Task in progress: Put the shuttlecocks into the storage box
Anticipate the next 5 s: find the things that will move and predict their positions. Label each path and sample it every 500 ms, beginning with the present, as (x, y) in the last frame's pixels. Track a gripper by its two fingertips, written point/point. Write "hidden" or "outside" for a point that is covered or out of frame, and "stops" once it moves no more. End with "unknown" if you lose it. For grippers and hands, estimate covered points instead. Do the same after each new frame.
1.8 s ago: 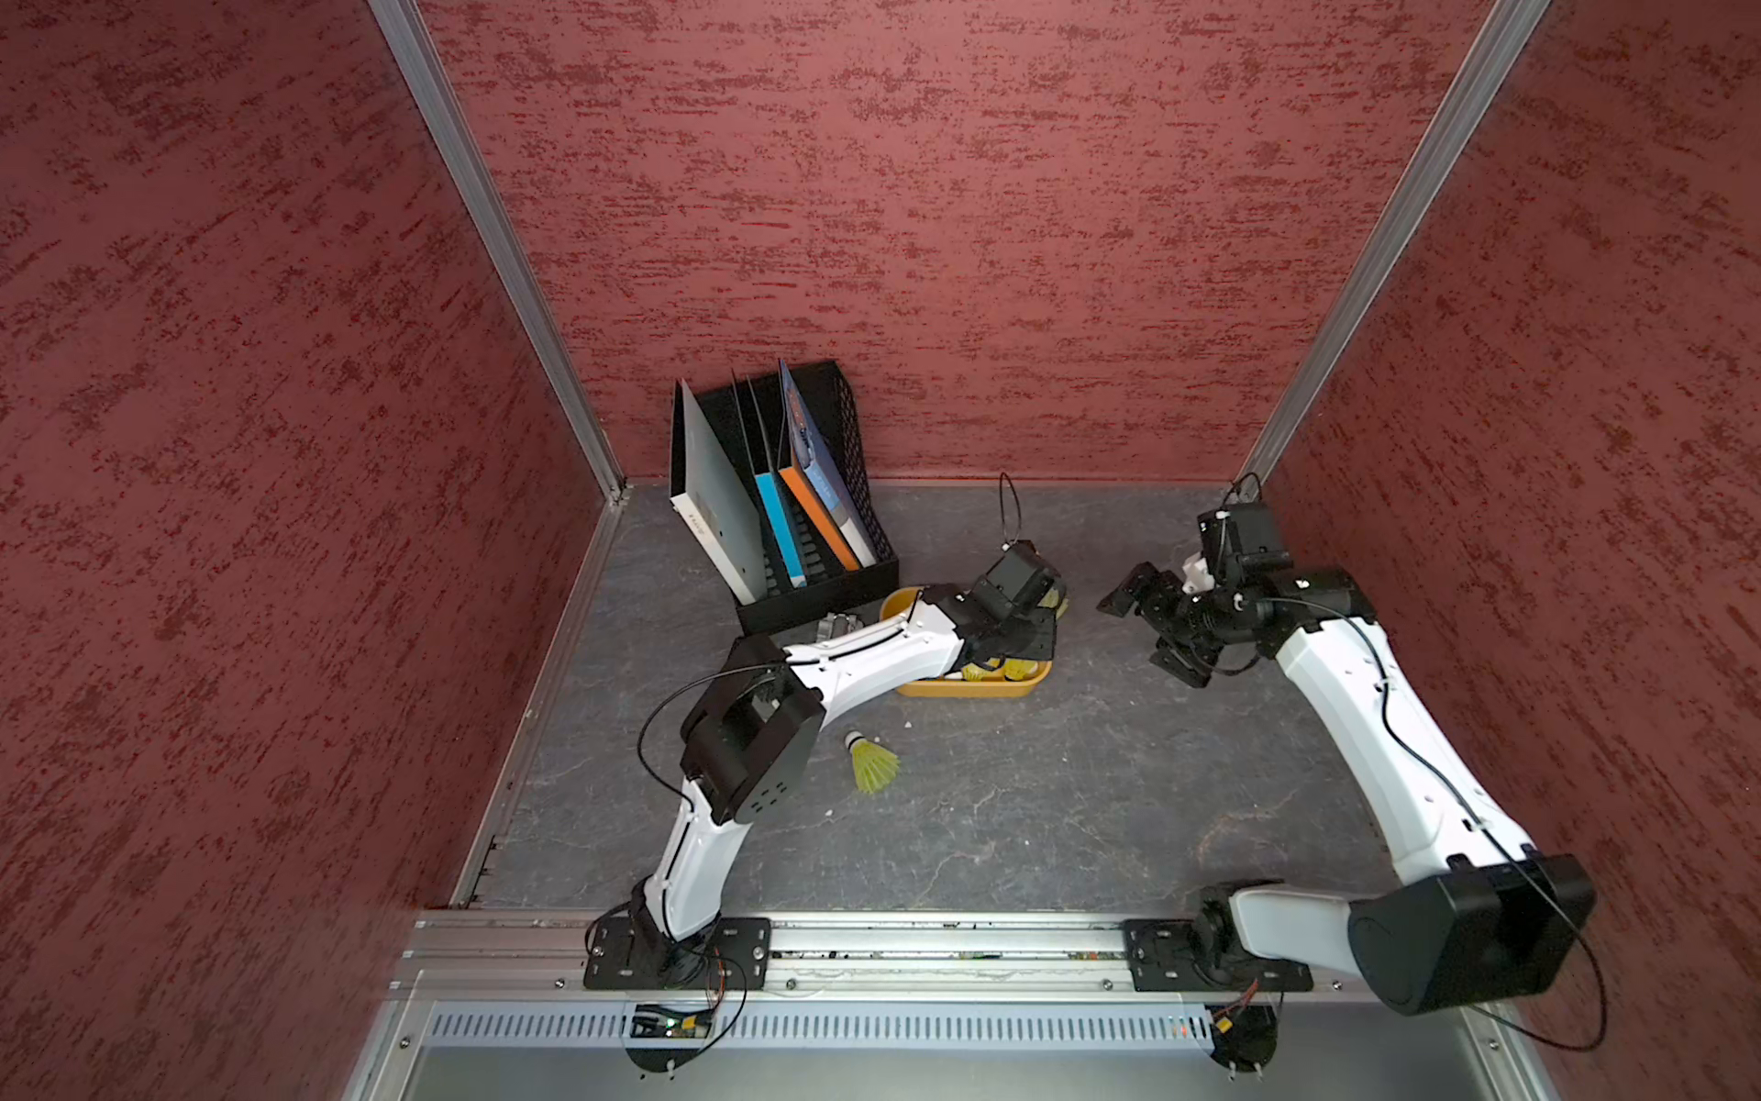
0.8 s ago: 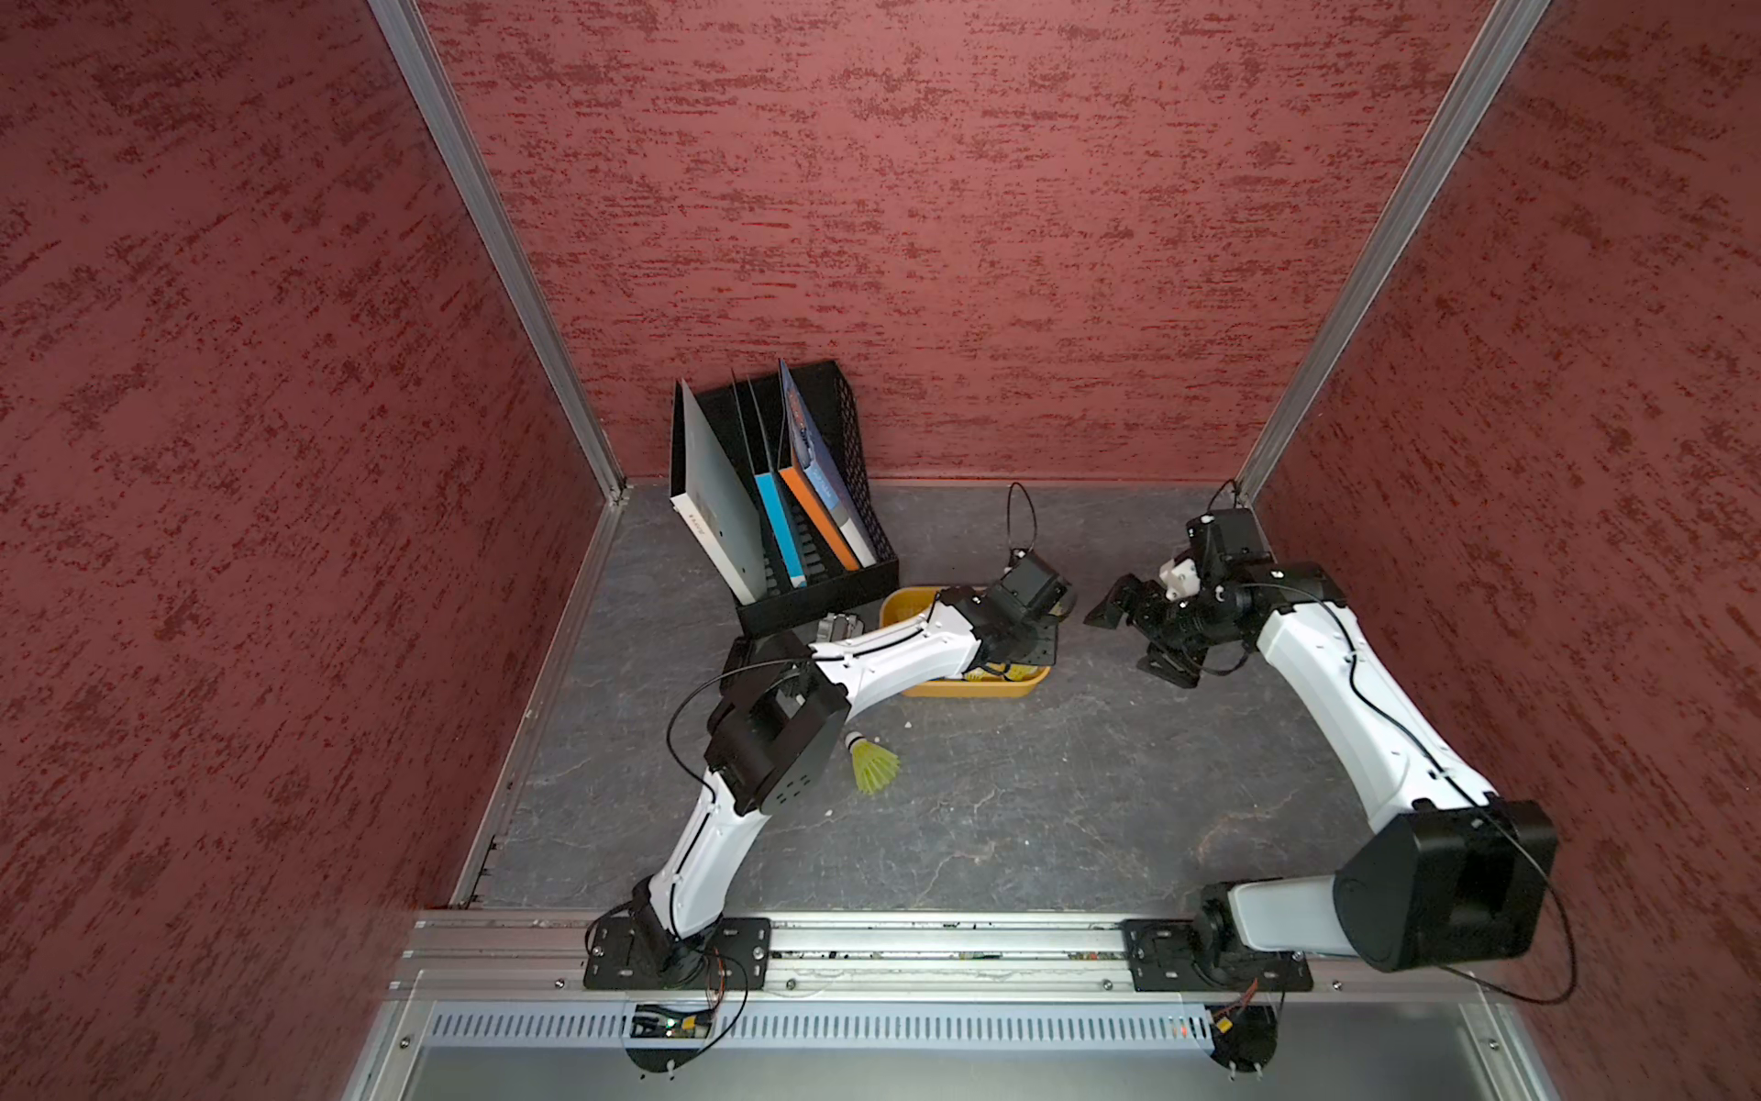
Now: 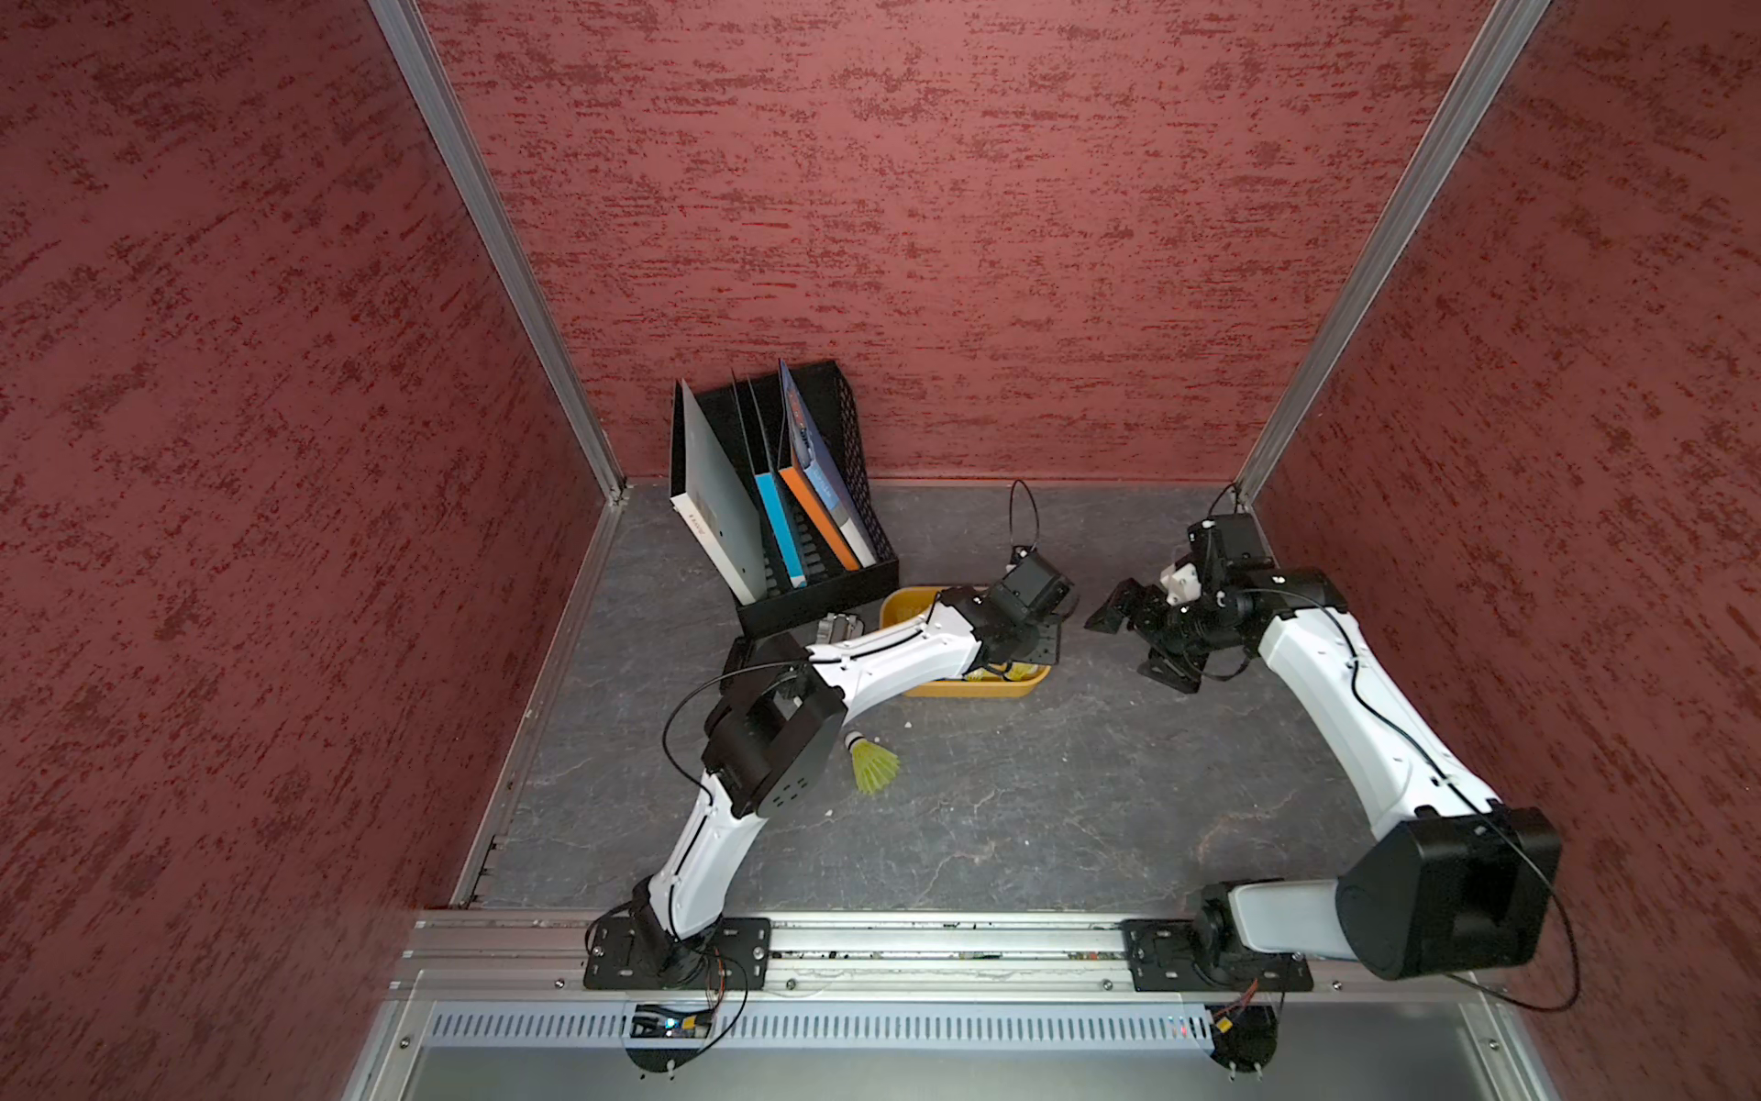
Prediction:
robot's left gripper: (1018, 634)/(1054, 638) (1012, 610)/(1067, 614) (965, 613)/(1035, 614) (905, 627)/(974, 618) (818, 710)/(885, 689) (769, 766)/(834, 739) (744, 786)/(806, 762) (723, 802)/(784, 779) (705, 817)/(765, 795) stops
robot's right gripper: (1089, 624)/(1140, 668) (1089, 627)/(1143, 668) (1065, 641)/(1124, 672) (1004, 668)/(1067, 671) (929, 703)/(984, 674) (860, 748)/(898, 696) (827, 767)/(853, 715) (805, 775)/(822, 725) (791, 774)/(805, 728) (787, 761)/(795, 730) (785, 754)/(790, 735)

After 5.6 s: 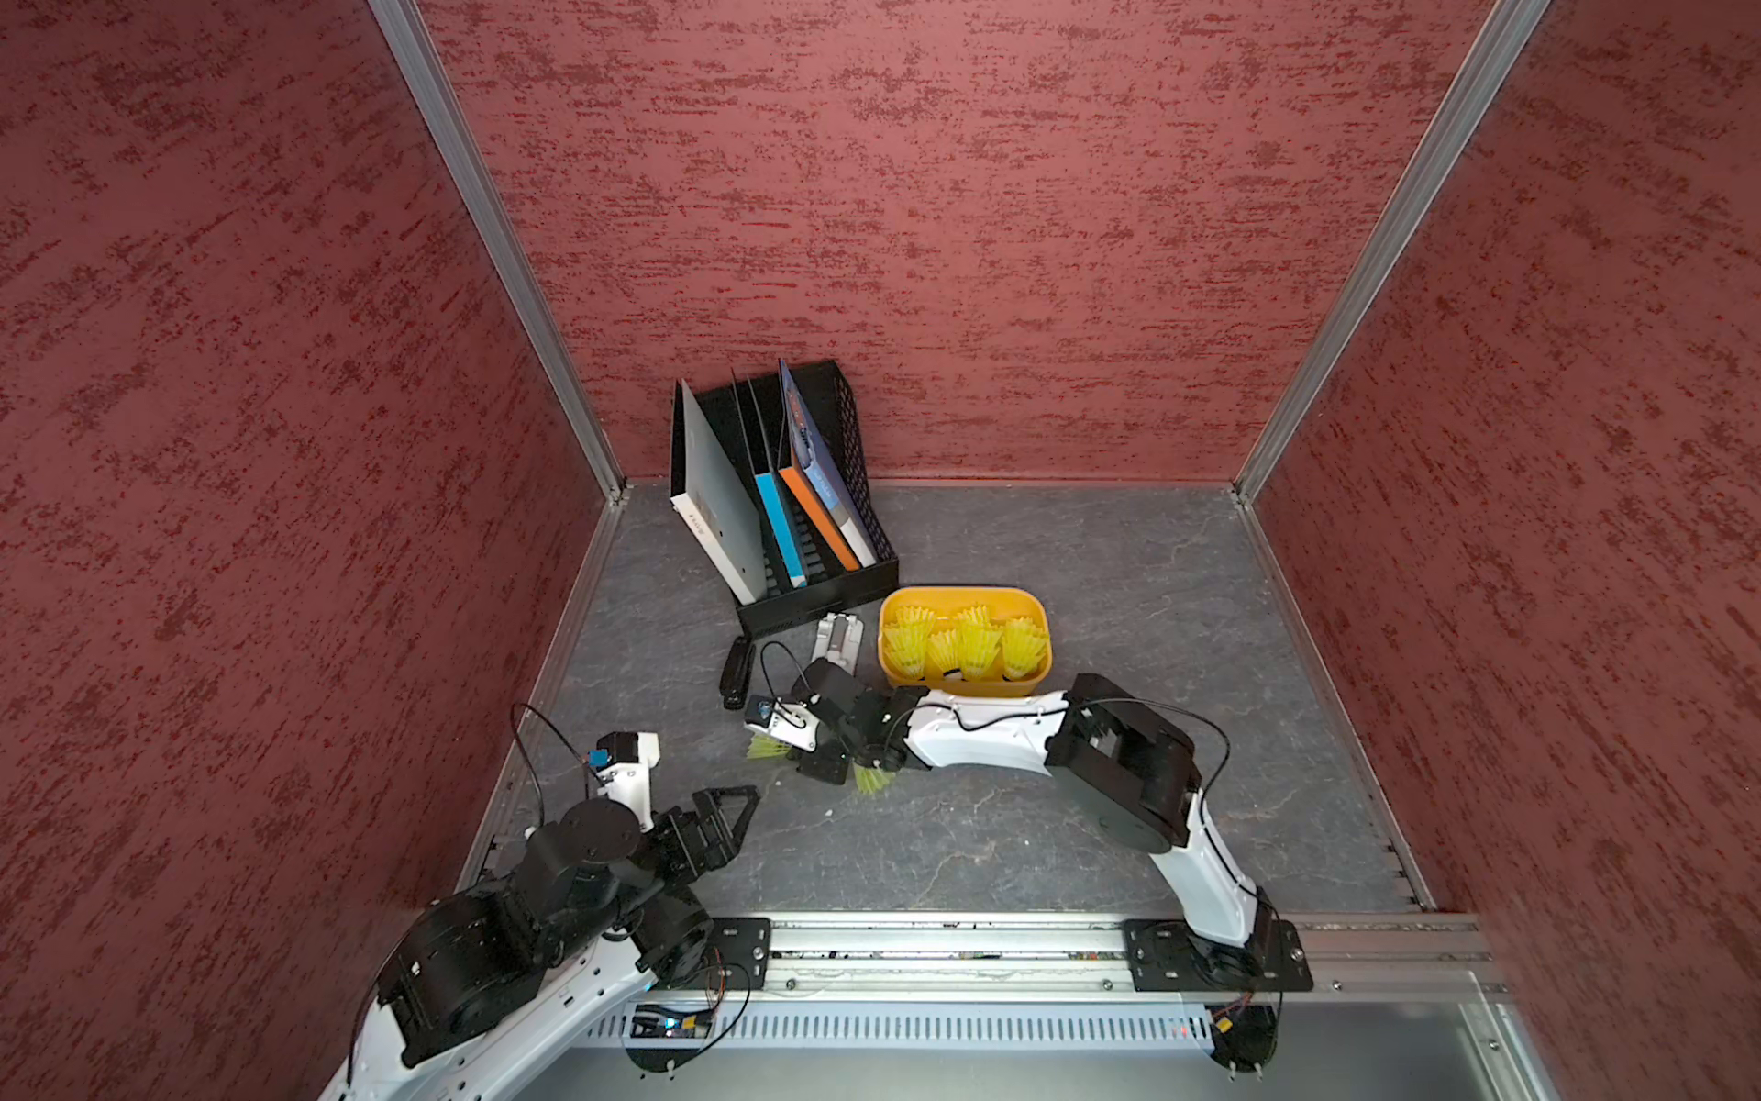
yellow shuttlecock: (773, 738) (793, 706) (834, 669) (908, 634) (948, 632) (943, 637) (939, 645) stops
robot's left gripper: (699, 816)/(758, 794) (735, 779)/(796, 764) (765, 748)/(828, 743) (807, 719)/(871, 719) (842, 697)/(904, 697) (839, 671)/(896, 664) (851, 653)/(905, 651) (851, 653)/(905, 651) (851, 653)/(904, 651) (825, 662)/(883, 657) (828, 654)/(876, 702)
robot's right gripper: (791, 755)/(797, 736) (799, 719)/(808, 700) (845, 687)/(857, 672) (918, 662)/(934, 653) (946, 661)/(963, 658) (941, 656)/(958, 654) (939, 657)/(956, 656) (933, 658)/(962, 658) (936, 652)/(970, 651) (914, 669)/(980, 648) (937, 699)/(1000, 668)

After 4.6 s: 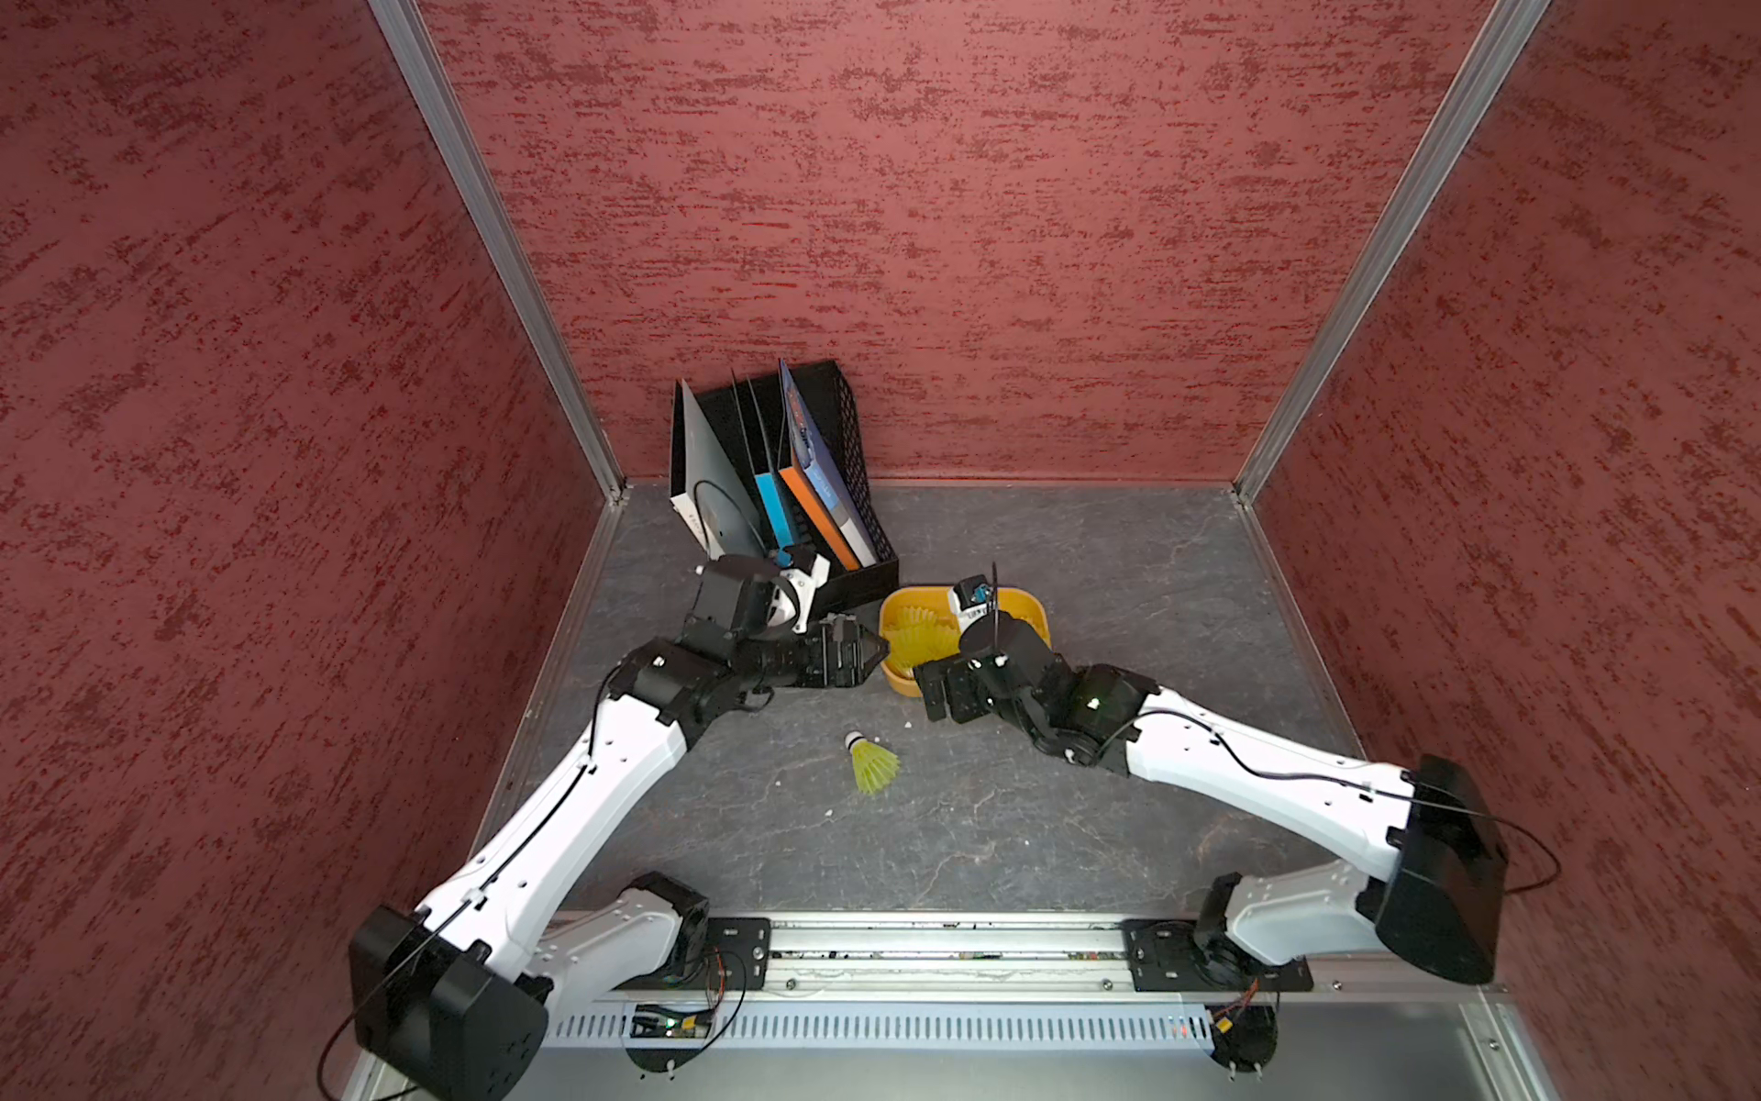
yellow shuttlecock: (870, 762) (870, 762) (870, 762) (874, 757) (879, 750) (883, 743) (886, 735) (891, 727) (891, 727) (904, 734) (916, 736)
robot's left gripper: (829, 647)/(887, 647) (825, 668)/(868, 721) (815, 698)/(838, 761) (833, 701)/(845, 768) (857, 703)/(867, 771) (856, 717)/(866, 765) (855, 718)/(864, 757) (867, 726)/(873, 752) (868, 732)/(873, 750) (873, 734)/(877, 751) (890, 750)/(897, 769)
robot's right gripper: (919, 670)/(986, 648) (936, 709)/(999, 676) (940, 767)/(995, 736) (939, 759)/(995, 731) (947, 750)/(1003, 723) (952, 746)/(1009, 721) (954, 744)/(1010, 720) (962, 742)/(1019, 718) (963, 740)/(1020, 718) (971, 740)/(1028, 723) (986, 723)/(1045, 709)

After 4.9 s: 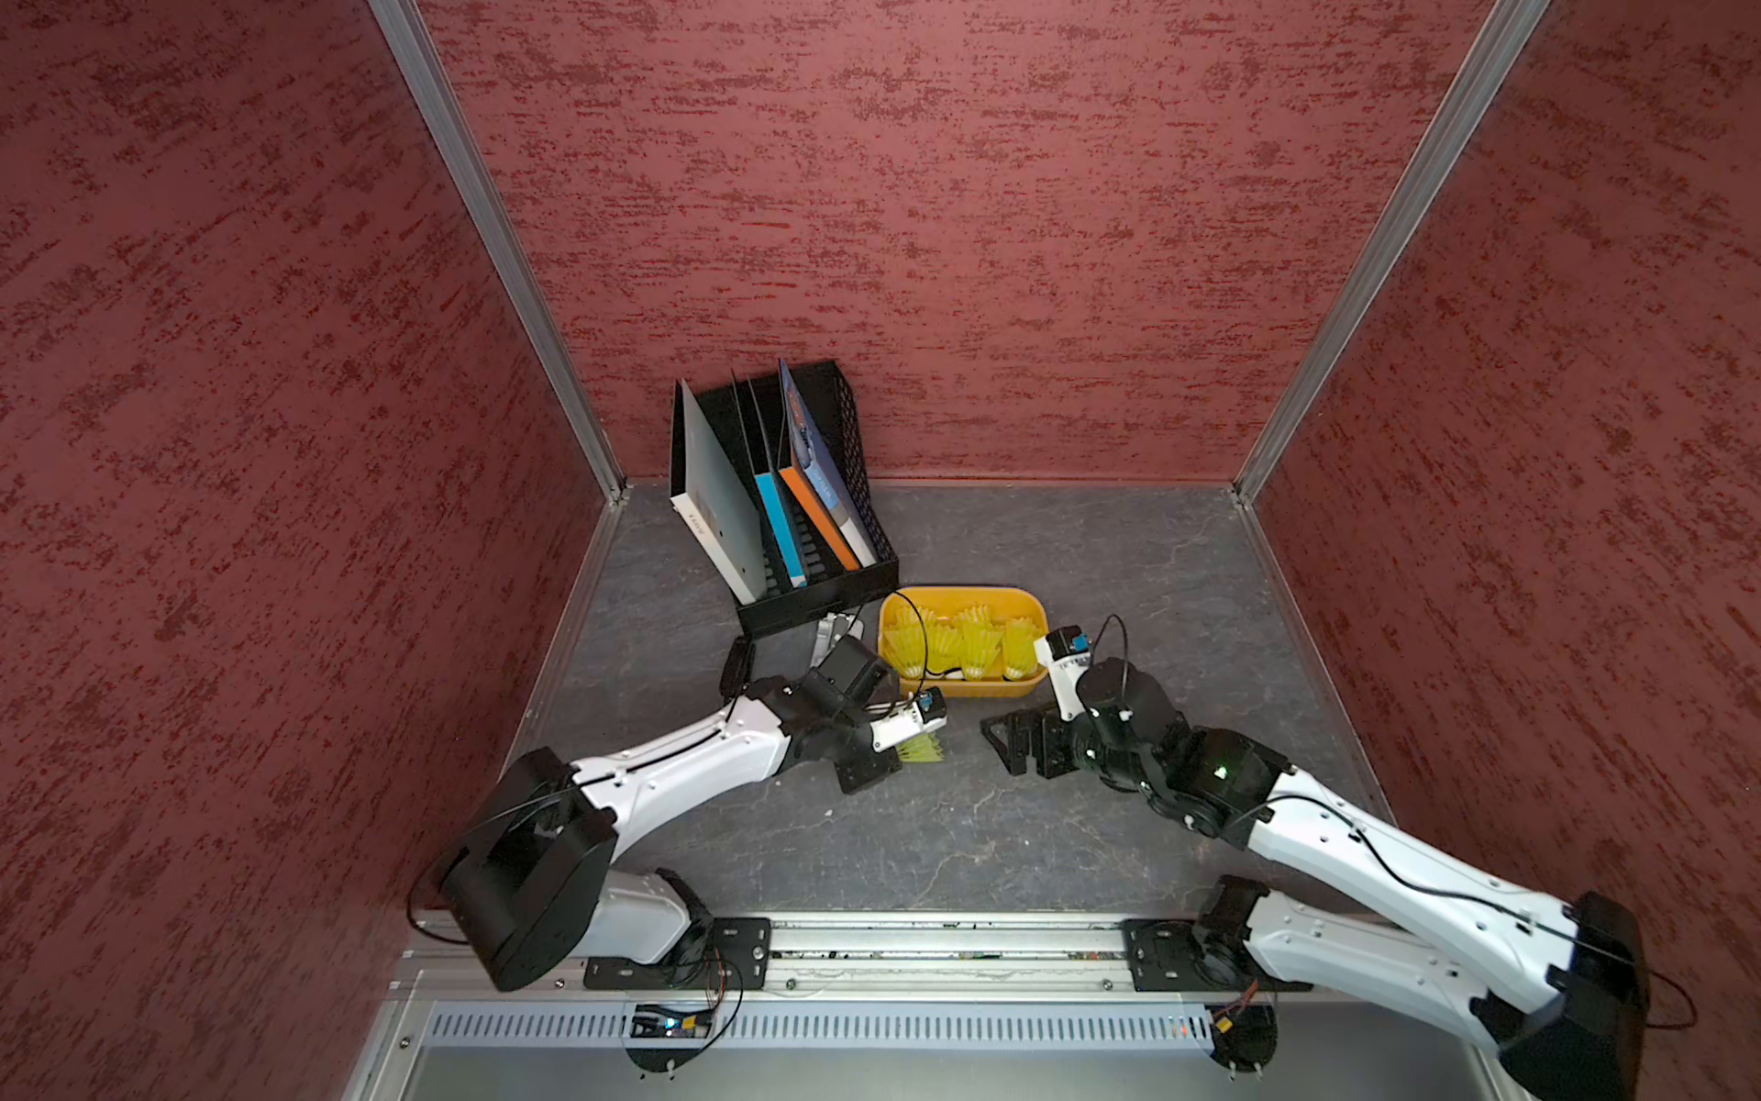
yellow shuttlecock: (916, 740) (934, 691) (969, 630) hidden hidden hidden hidden hidden hidden hidden (908, 652)
robot's left gripper: (891, 750)/(897, 768) (926, 691)/(940, 705) (953, 649)/(971, 655) (955, 633)/(973, 637) (946, 628)/(964, 630) (939, 632)/(957, 634) (939, 634)/(957, 636) (935, 633)/(962, 636) (931, 634)/(969, 639) (905, 614)/(974, 619) (819, 613)/(887, 600)
robot's right gripper: (984, 725)/(1043, 711) (1005, 676)/(1065, 675) (1004, 634)/(1052, 652) (1006, 625)/(1046, 652) (1005, 624)/(1043, 652) (1006, 618)/(1043, 650) (1006, 619)/(1044, 653) (1007, 621)/(1044, 655) (1009, 625)/(1047, 659) (1026, 625)/(1074, 656) (1049, 615)/(1106, 639)

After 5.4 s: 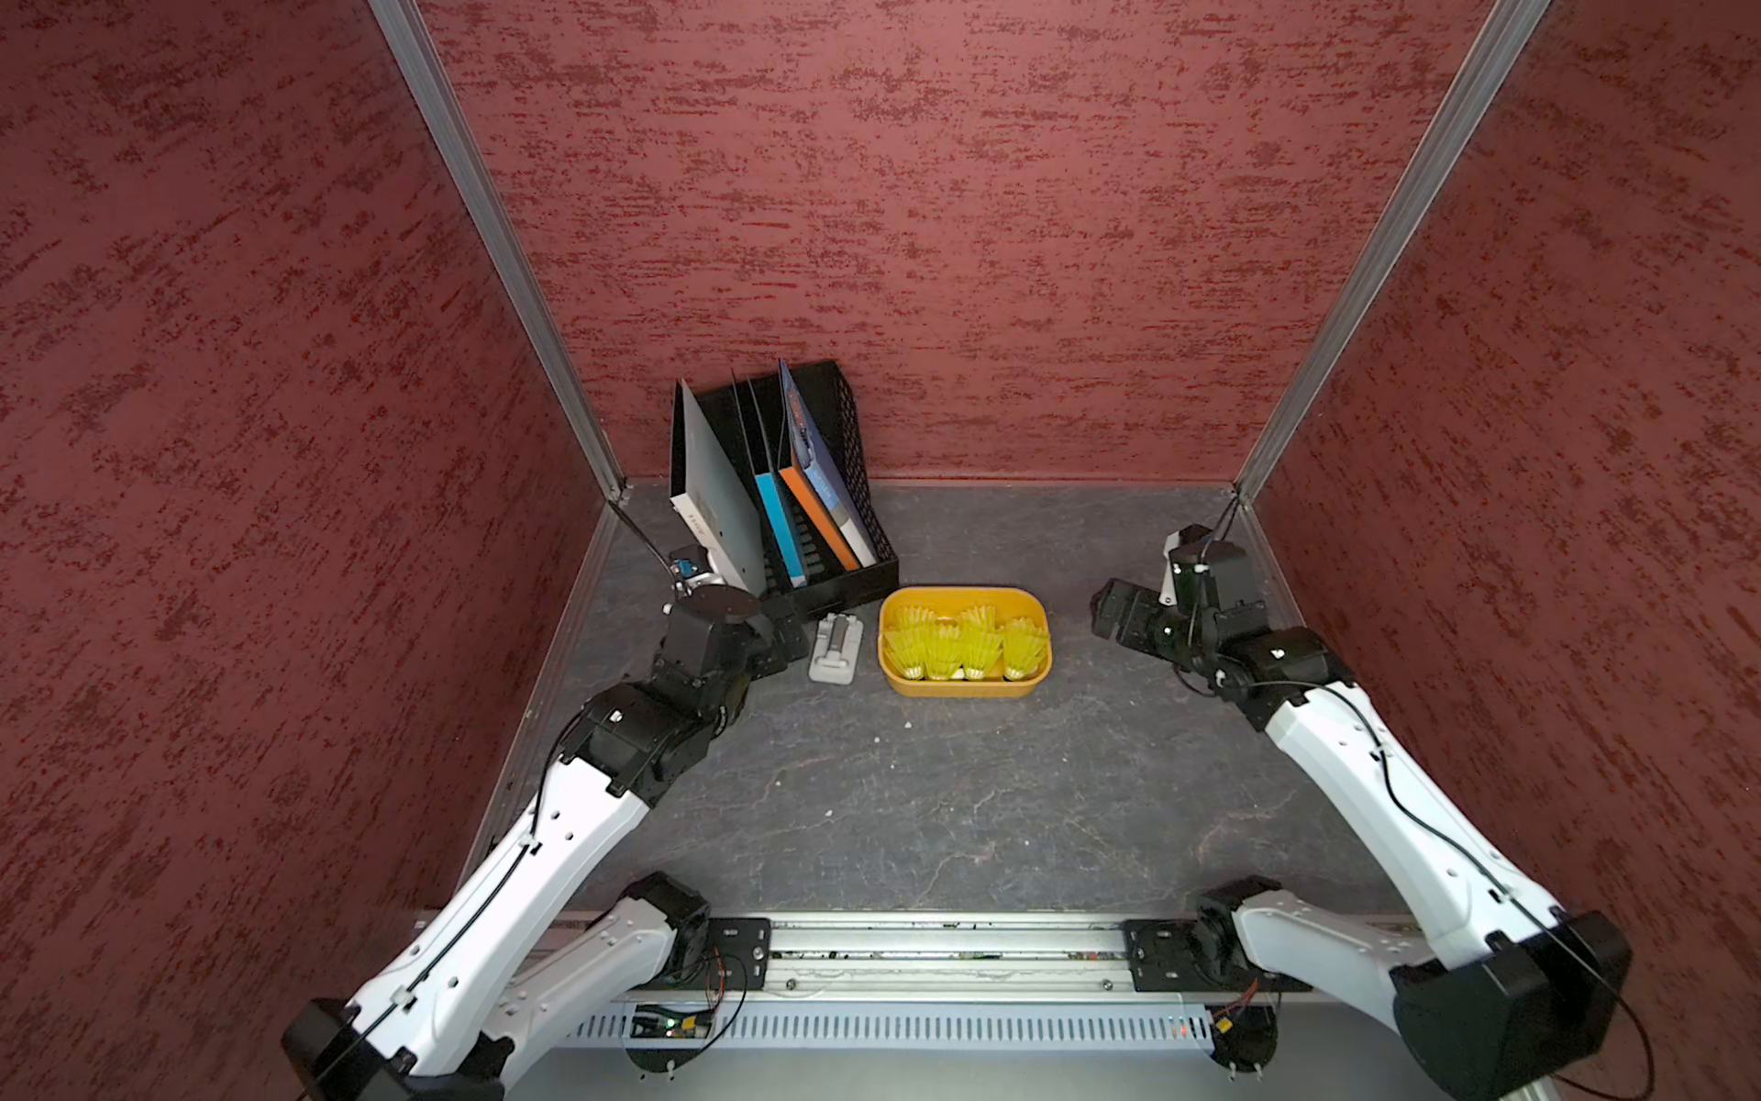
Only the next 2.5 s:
robot's left gripper: (715, 629)/(789, 605) (652, 676)/(728, 658) (659, 669)/(725, 653) (670, 629)/(733, 618) (679, 610)/(742, 604) (691, 612)/(754, 609)
robot's right gripper: (1098, 601)/(1166, 624) (1137, 632)/(1212, 645) (1132, 645)/(1203, 654) (1119, 616)/(1187, 619) stops

